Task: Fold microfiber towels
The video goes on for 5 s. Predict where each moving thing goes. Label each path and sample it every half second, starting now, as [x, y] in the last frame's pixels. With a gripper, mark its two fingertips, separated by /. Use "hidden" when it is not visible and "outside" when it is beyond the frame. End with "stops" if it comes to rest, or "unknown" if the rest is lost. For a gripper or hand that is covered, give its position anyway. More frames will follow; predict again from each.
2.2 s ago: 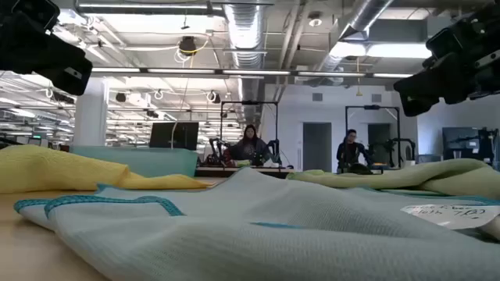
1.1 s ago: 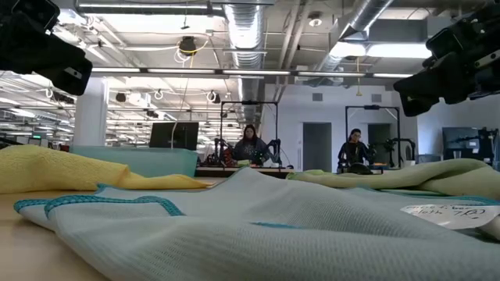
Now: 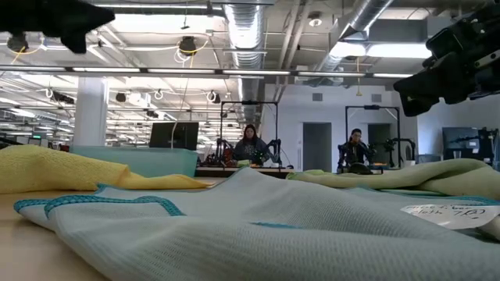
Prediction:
robot's left gripper: [116, 15]/[116, 15] [125, 6]/[125, 6] [96, 21]/[96, 21] [95, 46]/[94, 40] [107, 80]/[102, 75] [88, 128]/[83, 126] [136, 125]/[124, 119] [141, 168]/[127, 168] [131, 190]/[118, 194] [109, 207]/[105, 207] [147, 144]/[147, 144]
robot's right gripper: [397, 87]/[393, 89] [397, 89]/[394, 91] [389, 94]/[387, 96] [388, 93]/[386, 95] [388, 33]/[387, 35] [381, 18]/[380, 19] [383, 1]/[382, 2] [394, 15]/[392, 17] [394, 15]/[392, 18] [394, 15]/[392, 18] [387, 26]/[385, 29]

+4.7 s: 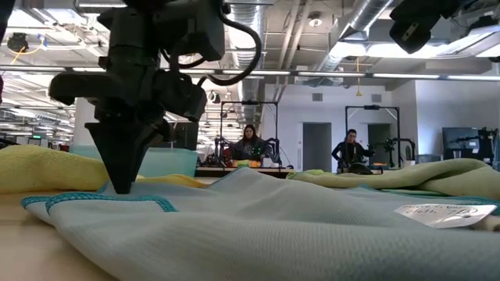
light blue microfiber towel: [269, 226] [277, 219] [277, 214] [277, 211] [277, 211] [277, 210] [275, 200] [265, 171] [247, 136] [234, 108] [242, 102]
robot's left gripper: [118, 195]/[118, 195] [144, 127]/[144, 127] [130, 113]/[130, 113] [131, 113]/[131, 113] [131, 113]/[131, 113] [131, 113]/[131, 113] [131, 113]/[131, 113] [144, 90]/[144, 90] [168, 40]/[168, 40] outside [185, 2]/[185, 2]
robot's right gripper: [393, 15]/[391, 19] [373, 50]/[370, 56] [364, 125]/[360, 134] [374, 184]/[368, 187] [365, 181]/[360, 183] [373, 199]/[366, 198] [373, 197]/[373, 197] [347, 135]/[347, 135] [324, 74]/[324, 74] [310, 22]/[310, 22] [314, 25]/[315, 25]

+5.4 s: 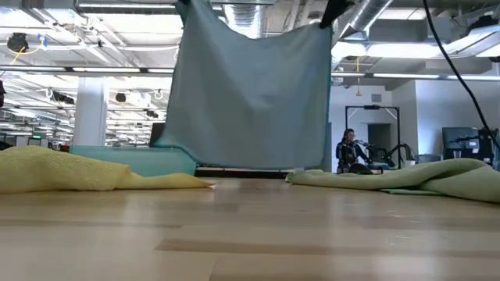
light blue microfiber towel: [248, 97] [252, 114] [250, 121] [243, 134] [239, 148] [245, 164] [246, 171] [253, 177] [255, 181] stops
robot's left gripper: [187, 5]/[187, 5] [158, 19]/[158, 19] [110, 24]/[110, 24] [115, 47]/[115, 47] [107, 108]/[107, 108] [130, 138]/[130, 138] [136, 154]/[136, 154] [142, 154]/[145, 157] [138, 156]/[143, 157] [143, 154]/[138, 156] [133, 169]/[130, 174]
robot's right gripper: [322, 29]/[322, 29] [363, 45]/[363, 45] [412, 68]/[411, 69] [396, 101]/[396, 101] [363, 133]/[363, 133] [351, 156]/[351, 156] [344, 159]/[344, 159] [342, 160]/[343, 157] [344, 149]/[347, 149] [344, 126]/[346, 130] [344, 126]/[346, 130]

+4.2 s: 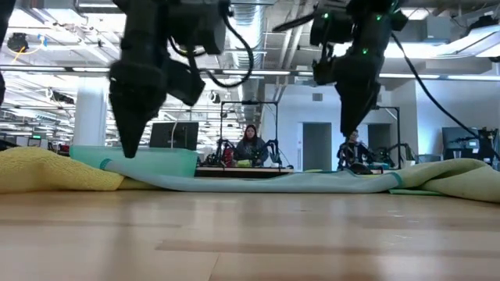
light blue microfiber towel: [254, 182] [254, 182] [254, 182] [255, 180] [258, 176] [279, 173] [299, 169] [317, 169] [327, 172] [332, 174] [334, 176]
robot's left gripper: [128, 156]/[125, 156] [145, 159]/[142, 162] [131, 174]/[128, 180] [130, 178]/[130, 178] [170, 146]/[170, 146] [239, 123]/[239, 123] [283, 121]/[283, 121] [329, 126]/[329, 126] [328, 128]/[330, 128] [306, 119]/[309, 118] [252, 42]/[256, 39]
robot's right gripper: [344, 133]/[346, 136] [344, 126]/[346, 130] [344, 126]/[346, 130] [344, 126]/[346, 131] [343, 98]/[345, 105] [348, 71]/[349, 80] [351, 55]/[352, 66] [353, 51]/[354, 62] [353, 52]/[354, 63] [363, 57]/[360, 67] [354, 112]/[343, 116]

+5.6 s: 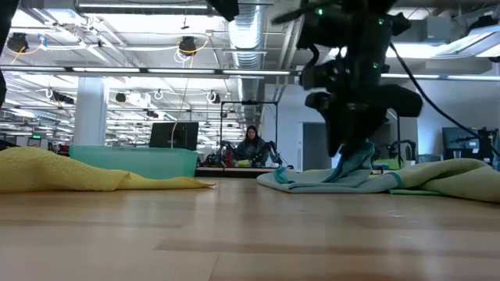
light blue microfiber towel: [334, 176] [334, 177] [331, 173] stops
robot's left gripper: [231, 21]/[234, 16] [229, 22]/[232, 17] [227, 22]/[231, 18] [227, 23]/[230, 18] [226, 23]/[230, 18] [226, 23]/[230, 18] [223, 24]/[226, 19] [223, 24]/[226, 19] [223, 24]/[226, 19] [220, 26]/[223, 21] [235, 71]/[240, 65]
robot's right gripper: [347, 161]/[333, 157] [344, 173]/[332, 169] [336, 171]/[335, 171] [331, 154]/[331, 154] [349, 153]/[350, 153] [350, 154]/[356, 154] [345, 121]/[351, 126] [321, 132]/[321, 140] [321, 167]/[324, 166] [337, 154]/[339, 151] [344, 81]/[345, 85]

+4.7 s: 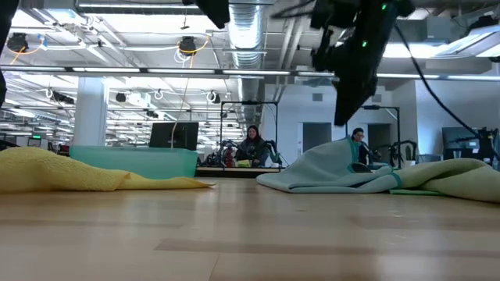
light blue microfiber towel: [328, 171] [328, 171] [328, 171] [328, 171] [328, 171] [329, 171] [330, 171] [325, 171] [312, 172] [273, 169] [232, 164]
robot's left gripper: [222, 29]/[226, 23] [251, 102]/[258, 95] [244, 152]/[256, 145] [243, 154]/[255, 147] [261, 174]/[273, 167] [264, 187]/[277, 181] [267, 187]/[278, 182] [270, 184]/[271, 184] [254, 169]/[254, 169] [231, 151]/[231, 151] [215, 135]/[215, 135]
robot's right gripper: [337, 125]/[340, 125] [348, 66]/[348, 71] [350, 64]/[350, 70] stops

